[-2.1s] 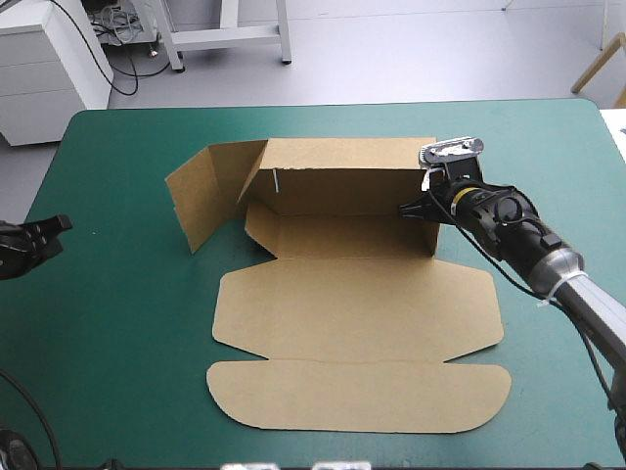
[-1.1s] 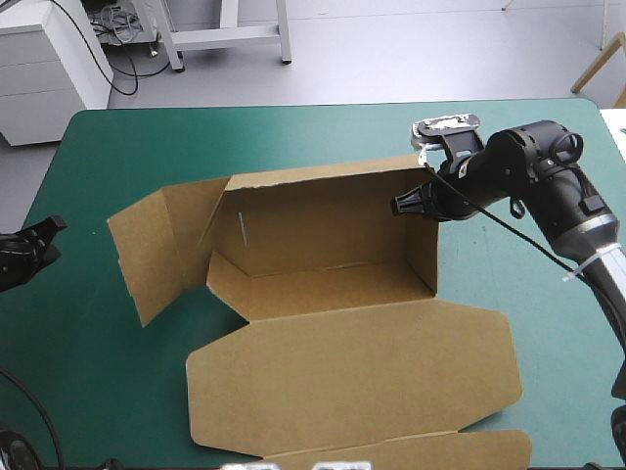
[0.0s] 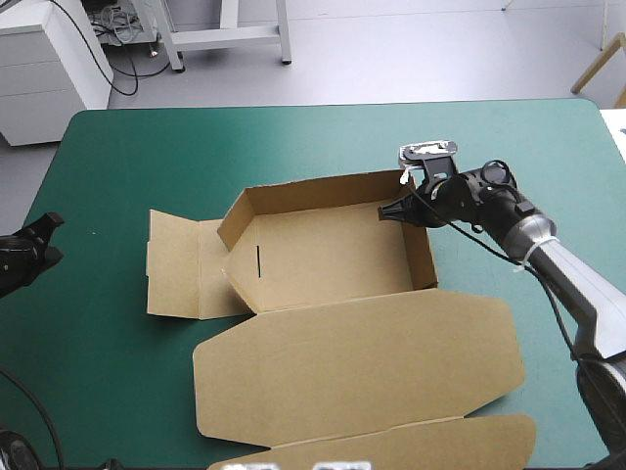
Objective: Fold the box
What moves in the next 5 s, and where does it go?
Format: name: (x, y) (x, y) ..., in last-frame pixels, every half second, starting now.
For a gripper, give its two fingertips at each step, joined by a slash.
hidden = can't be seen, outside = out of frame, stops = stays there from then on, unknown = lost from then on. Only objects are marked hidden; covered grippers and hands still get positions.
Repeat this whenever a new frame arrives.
brown cardboard box: (343, 329) (343, 328) (343, 327) (343, 327) (343, 327) (342, 325) (353, 324) (353, 310) (346, 292) (305, 270) (286, 260)
left gripper: (60, 217)/(61, 254) (60, 217)/(61, 254) (60, 217)/(61, 254) (60, 217)/(61, 254) (60, 217)/(61, 254) (60, 217)/(61, 254) (62, 220)/(59, 254) (62, 224)/(55, 252) (62, 227)/(50, 250) (61, 238)/(51, 259) (67, 232)/(62, 249)
right gripper: (408, 224)/(420, 221) (415, 209)/(421, 193) (422, 193)/(422, 165) (417, 211)/(415, 179) (403, 240)/(400, 213) (396, 243)/(395, 222) (405, 232)/(415, 223) (408, 208)/(420, 202) (408, 181)/(419, 175) (388, 161)/(399, 156) (381, 154)/(392, 148)

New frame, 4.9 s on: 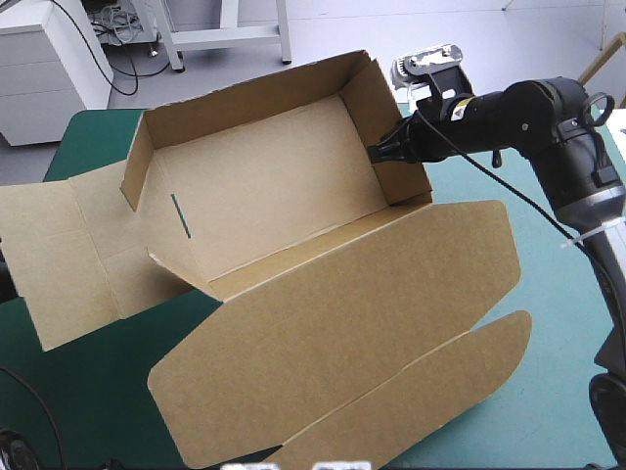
brown cardboard box: (286, 260) (291, 255) (326, 261) (330, 257) (322, 255) (316, 256) (312, 255) (309, 255) (310, 271) (316, 300) (318, 313)
left gripper: (61, 235)/(55, 253) (117, 213)/(118, 223) (187, 183)/(190, 192) (208, 172)/(211, 181) (230, 178)/(232, 188) (228, 176)/(232, 197) (213, 178)/(211, 198) (200, 189)/(184, 193) (209, 189)/(195, 191) (234, 198)/(221, 199) (245, 200)/(227, 200)
right gripper: (381, 155)/(392, 149) (379, 146)/(390, 141) (383, 151)/(394, 147) (384, 150)/(395, 147) (378, 152)/(389, 148) (370, 156)/(382, 153) (368, 159)/(379, 155) (371, 162)/(383, 158) (379, 173)/(391, 171) (388, 195)/(400, 194) (385, 202)/(403, 200)

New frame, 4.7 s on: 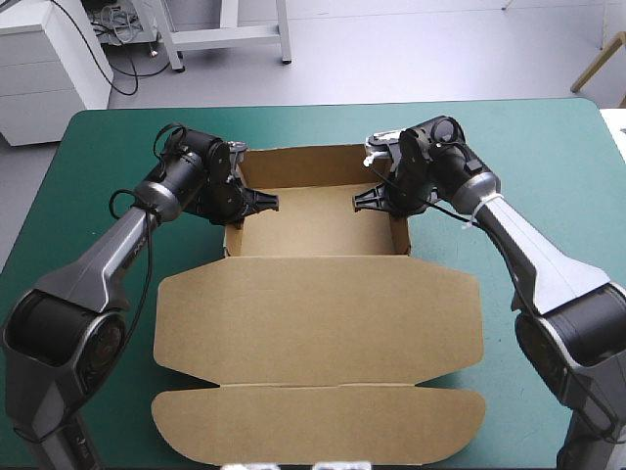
brown cardboard box: (319, 313) (318, 313) (317, 312) (317, 311) (317, 311) (317, 311) (334, 301) (367, 282) (400, 262) (481, 254) (543, 254)
left gripper: (244, 209)/(231, 209) (245, 193)/(224, 193) (247, 178)/(217, 178) (234, 177)/(201, 182) (165, 228)/(156, 256) (97, 278)/(111, 331) (69, 309)/(92, 372) (70, 314)/(93, 377) (71, 319)/(95, 381) (68, 320)/(93, 381) (66, 319)/(92, 380)
right gripper: (390, 206)/(403, 205) (381, 199)/(402, 196) (372, 193)/(402, 187) (365, 190)/(402, 183) (367, 202)/(404, 193) (368, 213)/(407, 204) (386, 209)/(422, 201) (421, 187)/(446, 181) (457, 165)/(471, 162) (557, 161)/(562, 160) (624, 171)/(624, 172)

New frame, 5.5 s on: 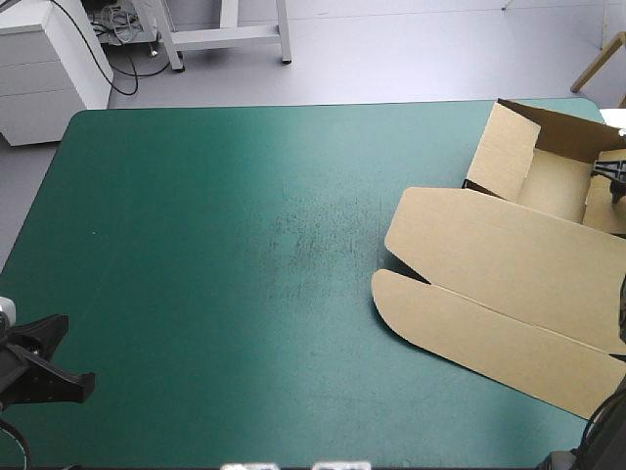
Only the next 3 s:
left gripper: (66, 319)/(92, 380) (64, 320)/(91, 381) (63, 320)/(90, 382) (71, 326)/(96, 391) (101, 351)/(123, 427) (107, 366)/(130, 444) (110, 367)/(134, 444)
right gripper: (617, 199)/(624, 198) (566, 203)/(580, 191) (515, 206)/(533, 184) (478, 240)/(499, 201) (492, 368)/(511, 290) (502, 419)/(525, 327) (506, 436)/(529, 341)

